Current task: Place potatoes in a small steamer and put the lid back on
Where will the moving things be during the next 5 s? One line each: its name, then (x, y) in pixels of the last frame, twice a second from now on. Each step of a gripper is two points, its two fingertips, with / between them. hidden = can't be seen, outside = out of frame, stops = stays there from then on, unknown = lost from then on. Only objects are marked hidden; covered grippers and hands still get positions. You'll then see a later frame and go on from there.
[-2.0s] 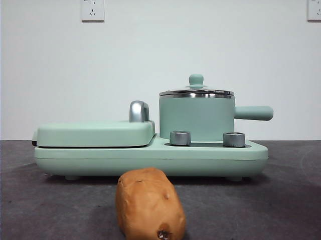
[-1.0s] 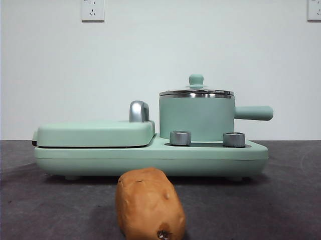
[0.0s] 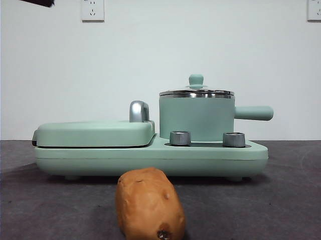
glass pot lid with green knob: (197, 89) (197, 89) (197, 89) (197, 89) (197, 89) (197, 89) (197, 89) (197, 89) (197, 89) (195, 70) (160, 61)
left gripper: (51, 7)/(54, 4) (54, 27)/(68, 10) (53, 35)/(64, 3) (48, 36)/(57, 0) (60, 22)/(71, 0) (115, 21)/(135, 10) (162, 61)/(191, 50) (185, 82)/(214, 75) (190, 84)/(207, 81) (189, 63)/(204, 61) (154, 54)/(169, 52)
right gripper: outside outside (318, 5)/(320, 7) (295, 15)/(297, 18) (267, 18)/(269, 20) (275, 5)/(277, 8) outside outside outside outside outside

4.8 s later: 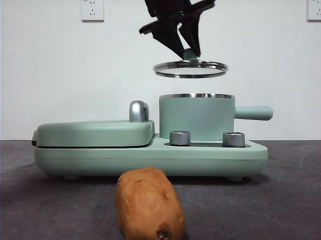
glass pot lid with green knob: (191, 66) (122, 56) (97, 55) (92, 56) stops
orange-brown potato: (150, 206) (150, 206) (150, 206) (150, 206) (150, 206) (150, 206) (150, 204) (157, 103) (178, 39) (192, 60) (196, 90)
left gripper: (184, 59)/(199, 56) (117, 48)/(131, 46) (93, 46)/(107, 46) (87, 47)/(102, 47) stops
right gripper: outside outside outside (188, 28)/(244, 63) (142, 107)/(214, 123) (100, 203)/(187, 195) (117, 224)/(175, 200) (135, 118)/(178, 101) (162, 47)/(194, 39) (180, 66)/(205, 60) (184, 95)/(208, 90)

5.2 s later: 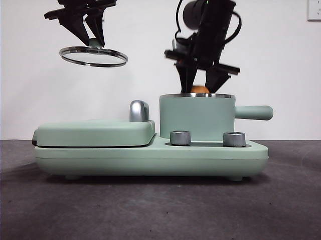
glass pot lid with green knob: (94, 55) (94, 55) (95, 55) (96, 55) (105, 55) (111, 54) (128, 52) (166, 47) (191, 73) (195, 83) (195, 85)
left gripper: (89, 46)/(104, 47) (89, 46)/(104, 47) (90, 46)/(105, 46) (91, 46)/(106, 46) (100, 45)/(115, 46) (106, 44)/(121, 44) (122, 41)/(138, 42) (158, 34)/(175, 35) (184, 64)/(200, 62) (188, 75)/(204, 74) (188, 78)/(204, 76)
right gripper: (185, 104)/(209, 98) (186, 111)/(208, 106) (180, 99)/(210, 97) (193, 33)/(227, 40) outside outside outside outside outside outside outside

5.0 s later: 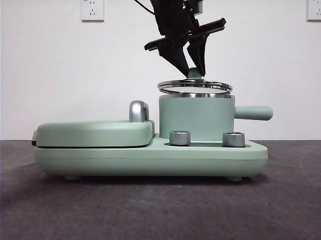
left gripper: (188, 77)/(204, 76) (190, 82)/(206, 80) (191, 83)/(208, 80) (162, 47)/(195, 39) outside outside outside outside outside outside outside

